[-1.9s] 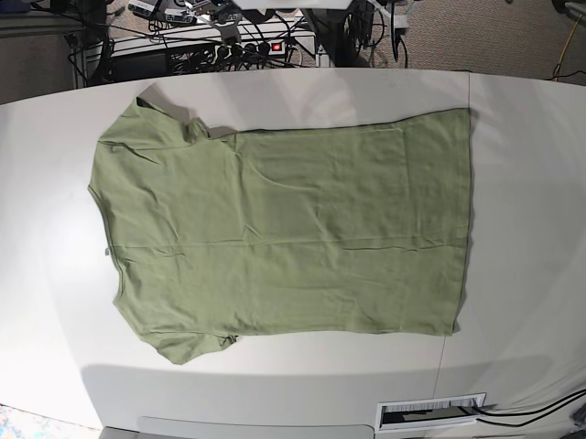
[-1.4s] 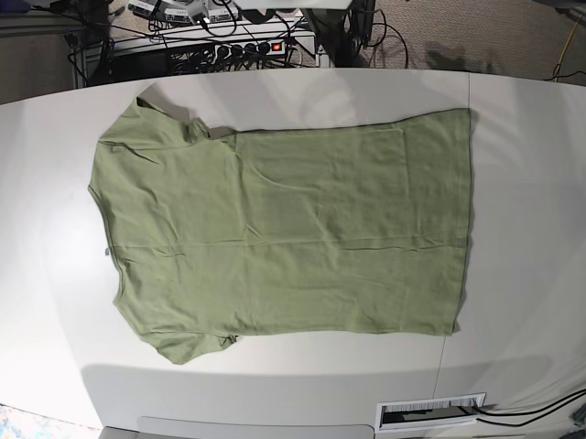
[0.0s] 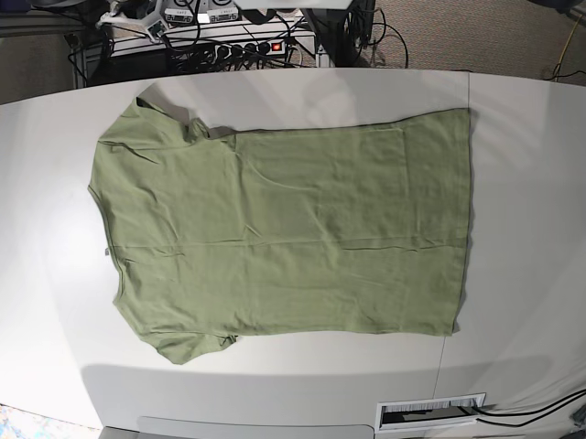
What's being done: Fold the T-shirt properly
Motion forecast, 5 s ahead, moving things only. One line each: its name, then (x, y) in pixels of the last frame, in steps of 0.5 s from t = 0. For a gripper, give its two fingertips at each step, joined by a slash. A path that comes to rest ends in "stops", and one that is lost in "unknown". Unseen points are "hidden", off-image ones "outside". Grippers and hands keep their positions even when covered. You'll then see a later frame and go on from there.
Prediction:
robot's left gripper: outside outside (458, 39)/(457, 38) (453, 82)/(451, 81) (453, 97)/(452, 96) (460, 108)/(459, 107) (434, 112)/(429, 99) (440, 115)/(436, 101) (429, 139)/(426, 125) (428, 131)/(428, 129) (432, 119)/(432, 117)
robot's right gripper: (148, 6)/(147, 6) (144, 26)/(144, 26) (149, 54)/(148, 55) (142, 74)/(141, 75) (119, 92)/(119, 93) (106, 97)/(102, 102) (108, 96)/(103, 101) (108, 96)/(103, 101) (104, 96)/(99, 100) (80, 113)/(76, 117) (111, 94)/(96, 112)

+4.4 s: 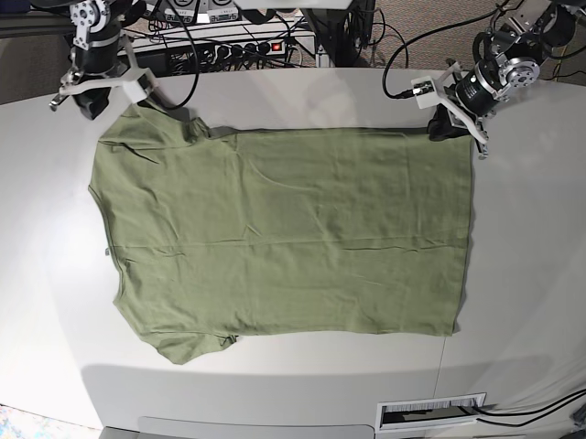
green T-shirt: (279, 232) (284, 228) (284, 228) (284, 228) (284, 228) (285, 220) (292, 209) (298, 201) (298, 219) (298, 224) (297, 228)
robot's left gripper: (428, 130)/(427, 129) (432, 119)/(432, 117) (432, 119)/(432, 117) (432, 119)/(432, 118) (432, 121)/(431, 120) (433, 110)/(433, 108) (444, 75)/(444, 74) (464, 124)/(464, 123) (466, 192)/(465, 191) (461, 217)/(460, 215) (447, 216)/(446, 215)
robot's right gripper: (86, 107)/(81, 112) (103, 101)/(88, 118) (131, 81)/(116, 100) (130, 84)/(114, 103) (137, 100)/(126, 112) (128, 98)/(127, 99) (137, 70)/(136, 71) (112, 108)/(111, 109) (119, 149)/(117, 149) (123, 174)/(122, 175) (119, 192)/(117, 192)

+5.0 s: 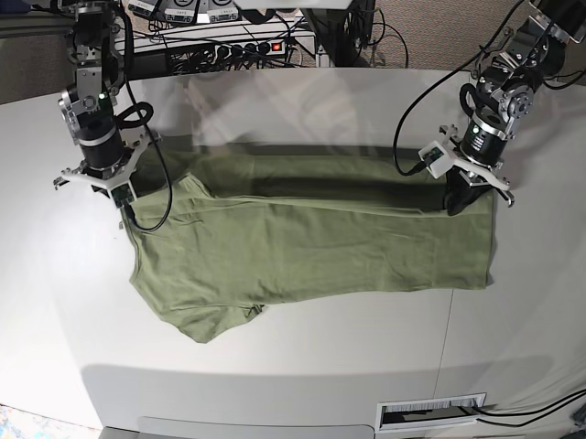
green T-shirt: (297, 228) (297, 229) (297, 230) (297, 230) (296, 229) (296, 226) (292, 215) (292, 202) (294, 193) (293, 183) (292, 173)
robot's left gripper: (447, 216)/(446, 215) (439, 219)/(437, 218) (436, 218)/(435, 217) (446, 222)/(436, 211) (426, 212)/(426, 212) (429, 192)/(429, 191) (424, 161)/(424, 161) (417, 124)/(417, 124) (419, 124)/(419, 124) (422, 120)/(422, 120) (424, 103)/(424, 103)
robot's right gripper: (119, 192)/(117, 192) (124, 199)/(123, 199) (122, 209)/(121, 210) (124, 208)/(113, 212) (134, 208)/(134, 208) (122, 180)/(121, 180) (102, 151)/(102, 151) (101, 132)/(101, 133) (127, 185)/(127, 185) (122, 154)/(122, 154) (115, 124)/(115, 125)

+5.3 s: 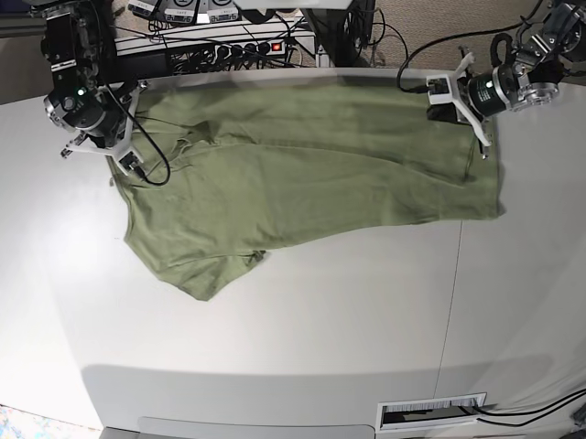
green T-shirt: (292, 166) (306, 157) (306, 157) (306, 157) (306, 157) (306, 158) stops
robot's left gripper: (430, 103)/(430, 103) (444, 133)/(443, 129) (503, 202)/(496, 193) (527, 223)/(514, 211) (496, 198)/(485, 185) (497, 222)/(485, 208) (505, 220)/(494, 207) (512, 215)/(500, 204) (502, 213)/(500, 212) (495, 226)/(493, 224) (493, 214)/(491, 213)
robot's right gripper: (120, 126)/(119, 127) (106, 149)/(105, 149) (108, 153)/(108, 154) (114, 164)/(113, 164) (113, 165)/(113, 166) (113, 165)/(112, 165) (112, 164)/(112, 164) (112, 163)/(111, 163) (111, 170)/(111, 171) (112, 229)/(102, 233) (168, 273)/(157, 276)

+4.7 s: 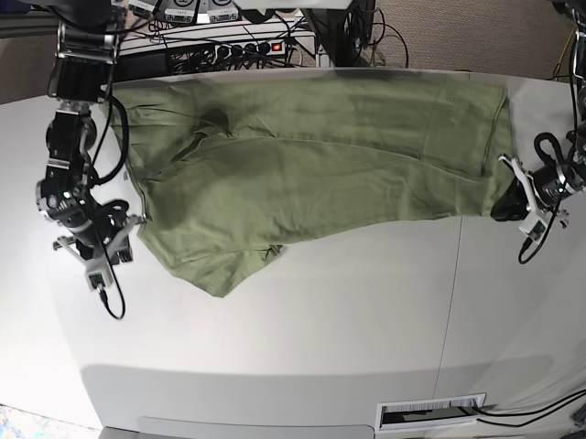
robot's right gripper: (128, 247)/(117, 250) (176, 273)/(166, 276) (156, 270)/(147, 273) (162, 259)/(153, 261) (171, 256)/(161, 258) (171, 255)/(171, 255) (177, 269)/(176, 269) (173, 268)/(153, 273) (175, 259)/(157, 262) (186, 257)/(177, 258) (182, 249)/(180, 250)

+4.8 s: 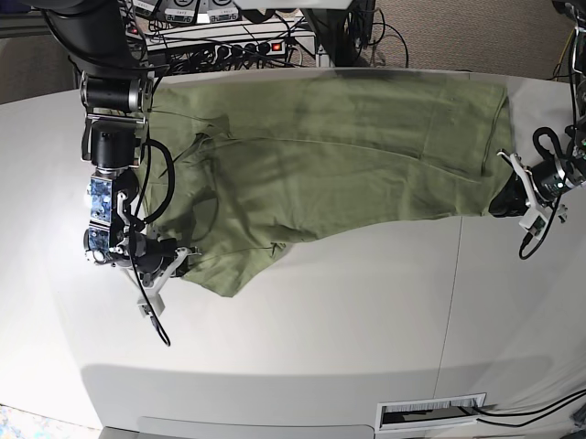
green T-shirt: (309, 162) (308, 162) (302, 159) (295, 150) (289, 141) (286, 137) (285, 135) stops
robot's left gripper: (492, 216)/(491, 215) (486, 221)/(485, 219) (470, 187)/(468, 185) (495, 172)/(493, 170) (505, 157)/(504, 155) (498, 107)/(497, 105) (499, 101)/(498, 99) (497, 101)/(496, 99) (494, 96)/(493, 94) stops
robot's right gripper: (183, 255)/(181, 255) (172, 252)/(170, 252) (155, 224)/(153, 225) (156, 219)/(154, 220) (137, 216)/(135, 217) (138, 229)/(137, 229) (141, 234)/(140, 235) (140, 252)/(138, 252) (156, 232)/(154, 232) (146, 209)/(144, 210) (144, 191)/(143, 191)

